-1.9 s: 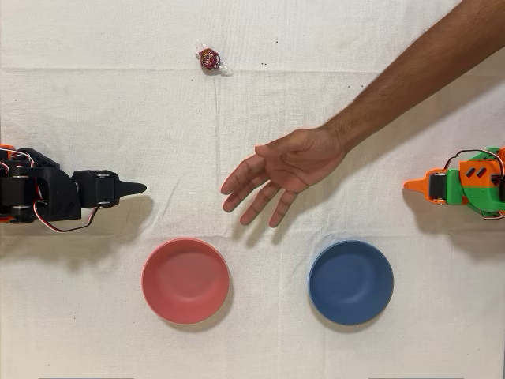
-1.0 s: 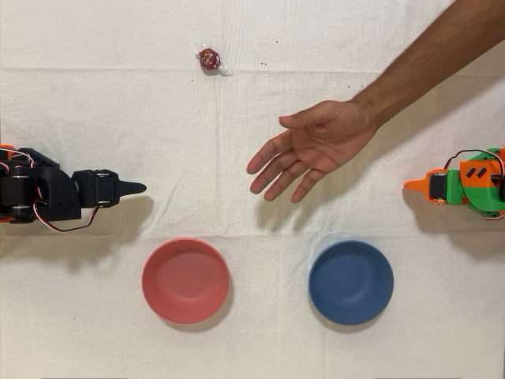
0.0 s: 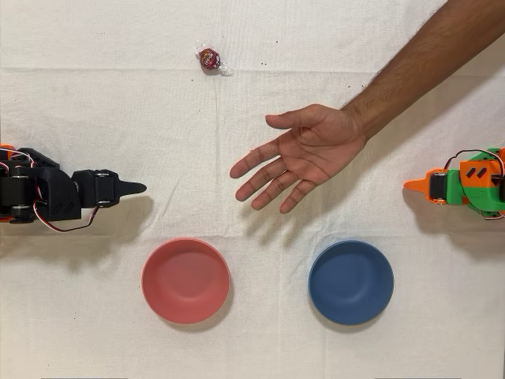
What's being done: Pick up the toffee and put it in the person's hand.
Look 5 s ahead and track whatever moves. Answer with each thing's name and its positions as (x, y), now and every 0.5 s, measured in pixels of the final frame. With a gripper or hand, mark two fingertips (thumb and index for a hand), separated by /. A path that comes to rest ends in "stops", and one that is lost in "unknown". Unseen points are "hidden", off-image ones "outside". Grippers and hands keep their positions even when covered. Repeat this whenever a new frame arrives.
left gripper: (146, 188)/(144, 189) (147, 188)/(146, 189) (153, 189)/(151, 190) (168, 173)/(166, 174) (187, 136)/(185, 138) (202, 106)/(199, 108) (217, 82)/(205, 89) (228, 67)/(204, 81) (225, 50)/(202, 72) (224, 44)/(202, 68) (227, 48)/(203, 69)
person's hand: (267, 119)/(232, 174) (272, 119)/(240, 177) (272, 110)/(240, 171) (280, 126)/(245, 175) (297, 141)/(250, 177) (299, 138)/(251, 174) (295, 134)/(250, 174) (288, 125)/(248, 166) (282, 118)/(245, 162) (280, 117)/(245, 163) (277, 118)/(244, 163)

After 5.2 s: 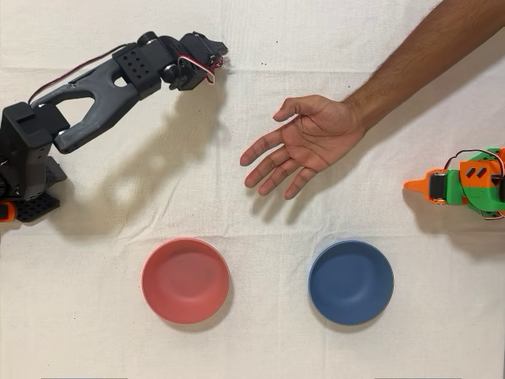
red wrapped toffee: (210, 59) (210, 59) (211, 58) (213, 58) (215, 59) (224, 66) (238, 91) (254, 115) (272, 120) (278, 123) (278, 125)
left gripper: (228, 50)/(204, 69) (230, 52)/(206, 71) (227, 48)/(205, 69) (224, 46)/(206, 67) (224, 49)/(209, 67) (235, 55)/(220, 73) (251, 81)/(234, 96) (268, 105)/(250, 119) (284, 109)/(268, 124) (295, 109)/(275, 126) (303, 107)/(277, 127)
person's hand: (275, 118)/(242, 163) (278, 123)/(244, 167) (278, 126)/(245, 171) (277, 126)/(244, 170) (276, 127)/(243, 170) (277, 135)/(244, 170) (273, 127)/(241, 160) (268, 115)/(237, 152) (263, 100)/(236, 156) (260, 90)/(236, 154) (257, 83)/(235, 149)

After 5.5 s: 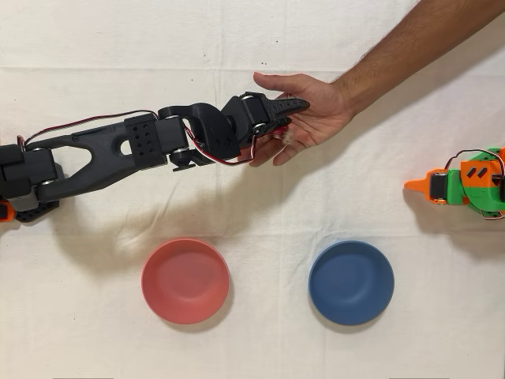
left gripper: (310, 104)/(278, 129) (261, 138)/(231, 154) (211, 172)/(185, 180) (162, 205)/(139, 205) (152, 196)/(139, 197) (143, 187)/(139, 188) (141, 186)/(139, 186) (142, 185)/(140, 186) (145, 186)/(144, 186) stops

